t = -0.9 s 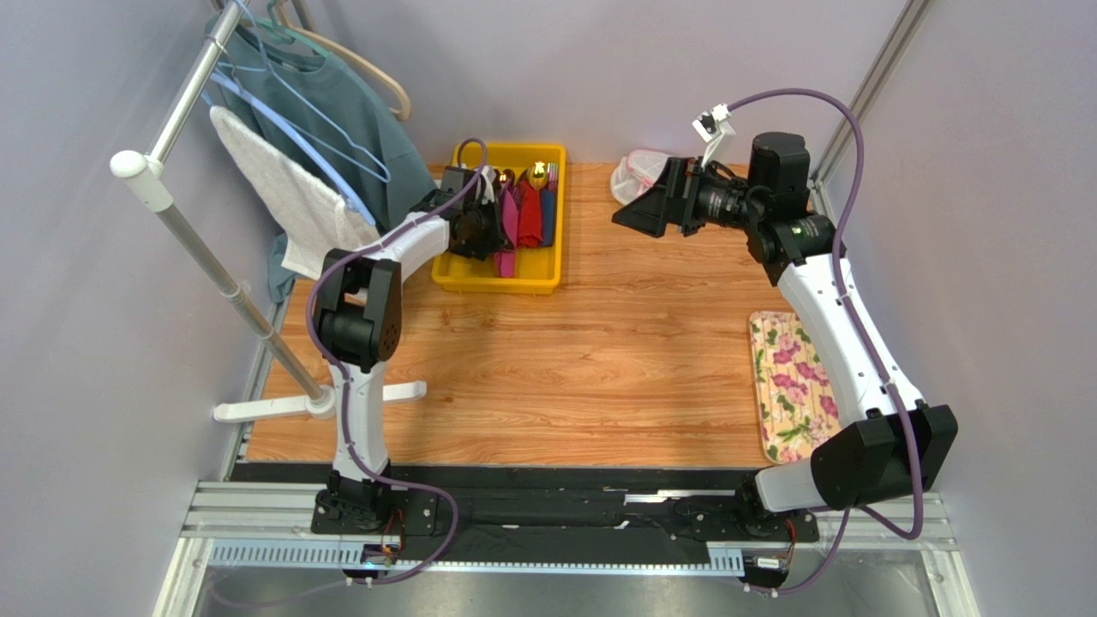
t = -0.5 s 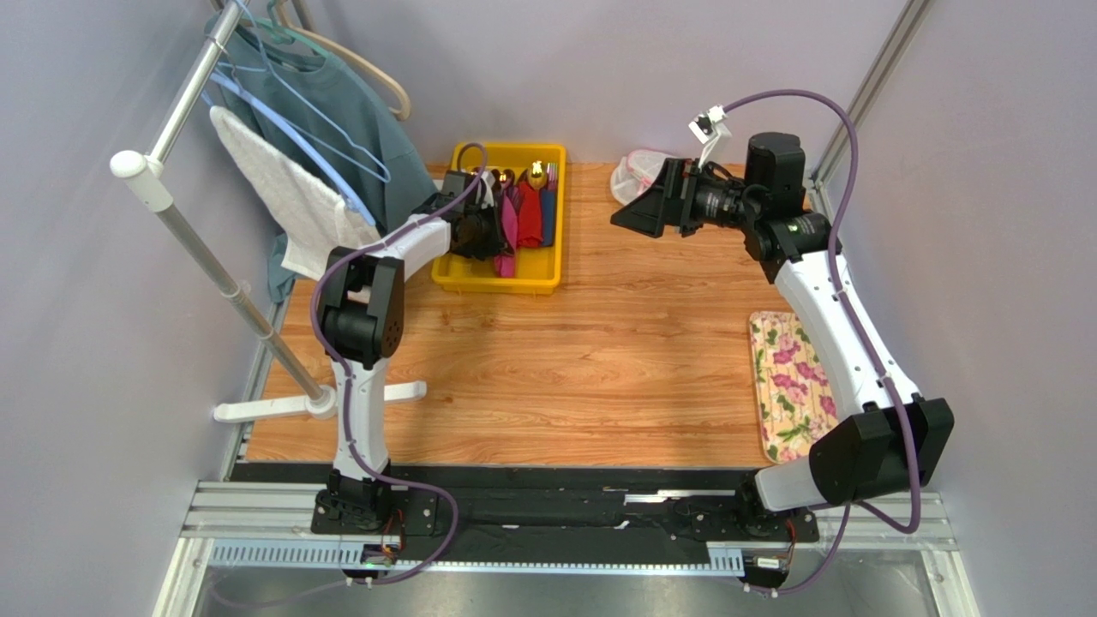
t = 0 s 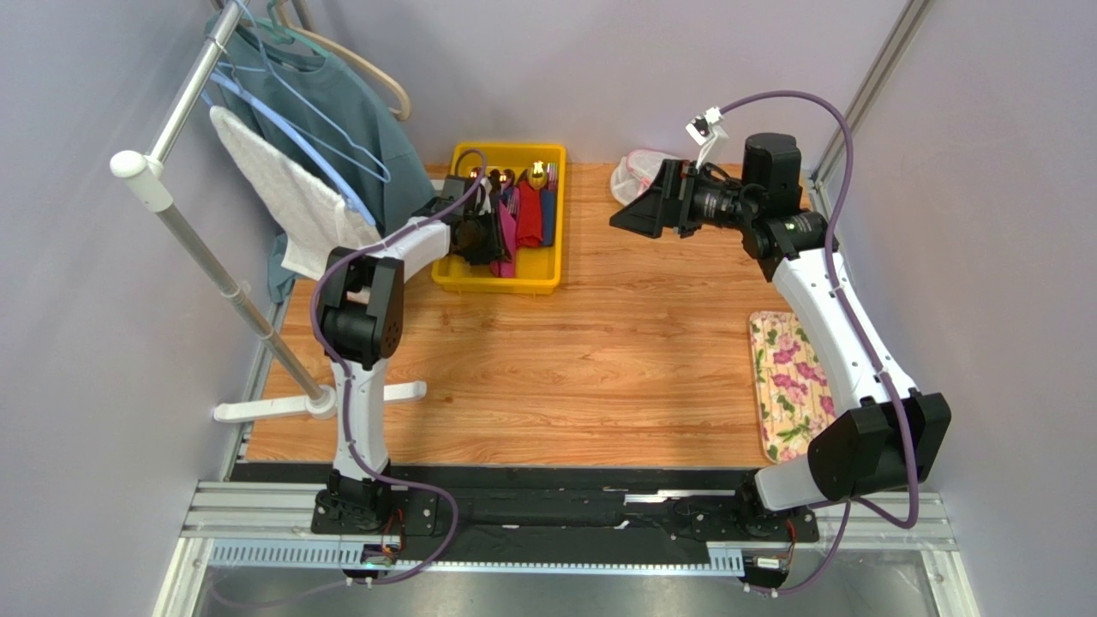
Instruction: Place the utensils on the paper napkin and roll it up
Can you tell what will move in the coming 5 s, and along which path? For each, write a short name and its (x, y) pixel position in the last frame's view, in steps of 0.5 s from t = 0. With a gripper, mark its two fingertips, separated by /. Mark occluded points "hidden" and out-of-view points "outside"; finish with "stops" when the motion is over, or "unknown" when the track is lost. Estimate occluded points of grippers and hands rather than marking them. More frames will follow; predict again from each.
robot's left gripper: (497, 261)/(509, 258) (483, 255)/(497, 252) (495, 254)/(501, 253) (494, 254)/(494, 254) (492, 253)/(493, 253) (499, 246)/(499, 246) (499, 255)/(499, 255) (497, 258)/(497, 258) (497, 258)/(501, 258) (501, 235)/(517, 238) (556, 228)/(591, 248)
robot's right gripper: (612, 219)/(638, 216) (612, 220)/(636, 217) (611, 221)/(635, 218) (611, 221)/(635, 218) (611, 221)/(635, 218) (611, 222)/(634, 219) (611, 222)/(634, 219) (610, 222)/(634, 220) (610, 222)/(634, 220) (610, 222)/(634, 220) (657, 229)/(689, 234)

